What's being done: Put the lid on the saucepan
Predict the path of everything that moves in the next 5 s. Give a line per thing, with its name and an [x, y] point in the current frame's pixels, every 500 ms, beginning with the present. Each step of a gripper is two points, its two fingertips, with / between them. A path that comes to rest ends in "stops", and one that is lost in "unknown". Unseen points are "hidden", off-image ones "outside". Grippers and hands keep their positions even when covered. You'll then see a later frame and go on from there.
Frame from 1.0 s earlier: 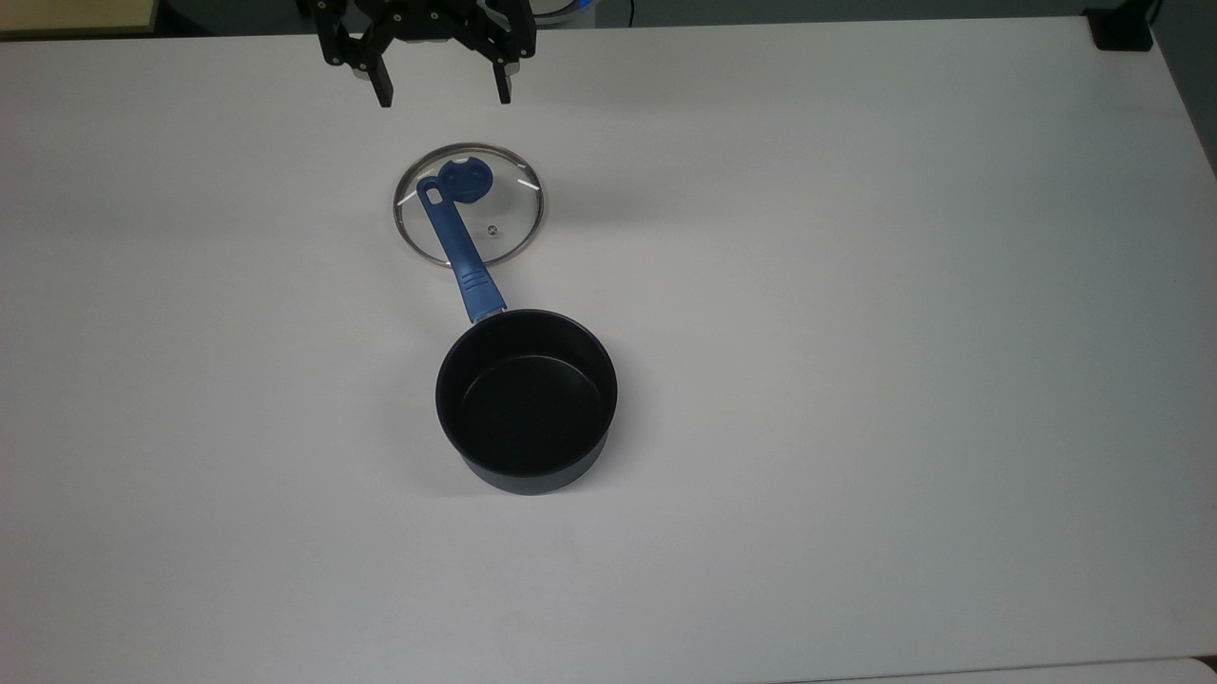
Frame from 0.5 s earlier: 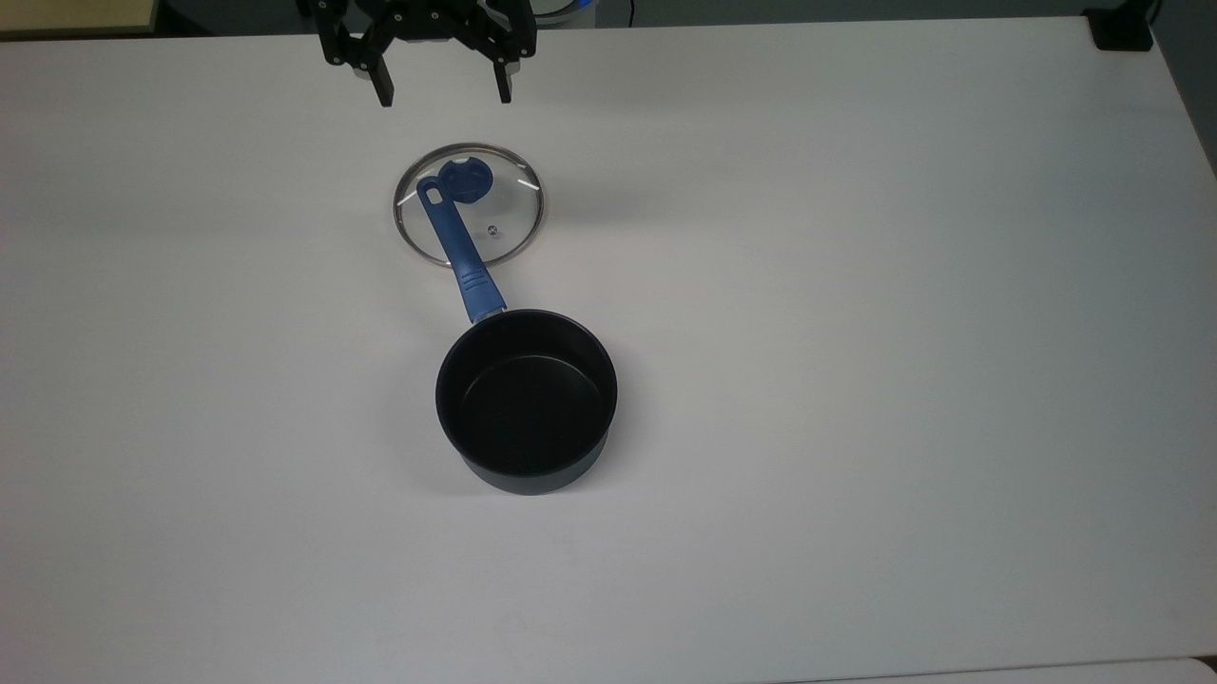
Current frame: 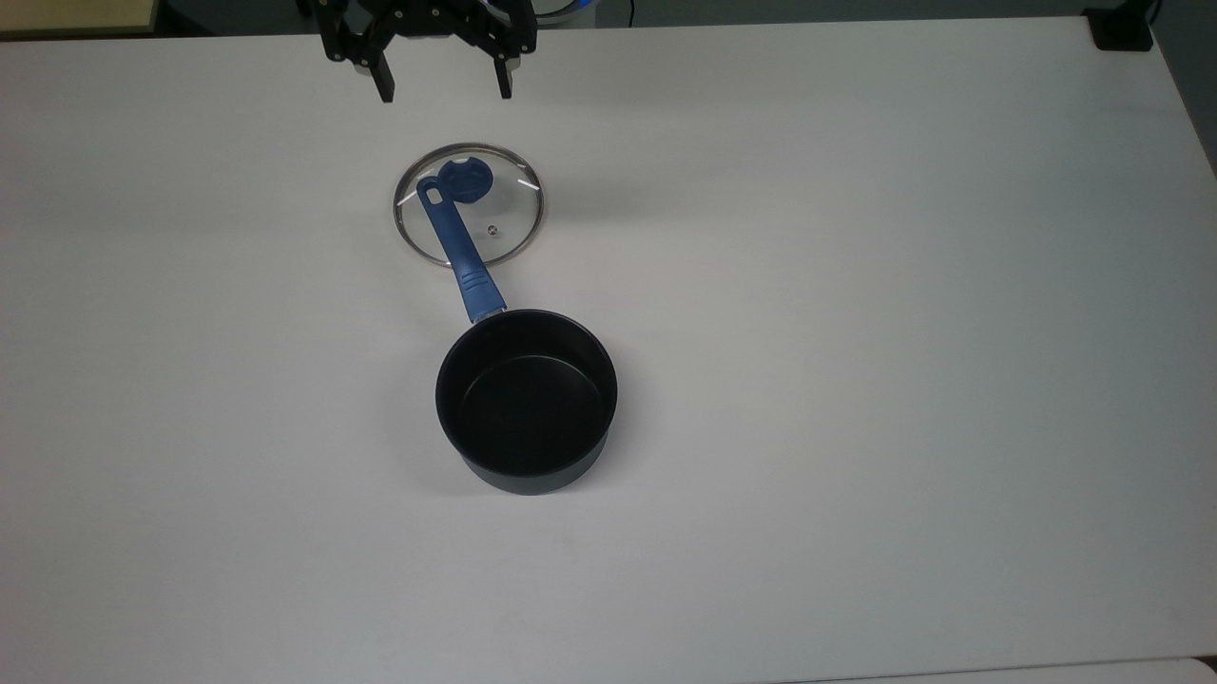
glass lid with blue knob: [468, 203] [468, 203] [468, 203] [468, 203] [468, 203] [478, 189] [499, 141] [508, 173] [515, 348] [531, 391] [538, 390]
black two-finger gripper: [388, 99]/[506, 97] [391, 70]/[495, 41] [398, 126]/[490, 103] [407, 162]/[494, 149] [418, 185]/[501, 175] [439, 180]/[512, 171] [465, 128]/[533, 118] [466, 158]/[548, 146] [473, 330]/[553, 320] [495, 370]/[571, 361] [488, 374]/[590, 363]

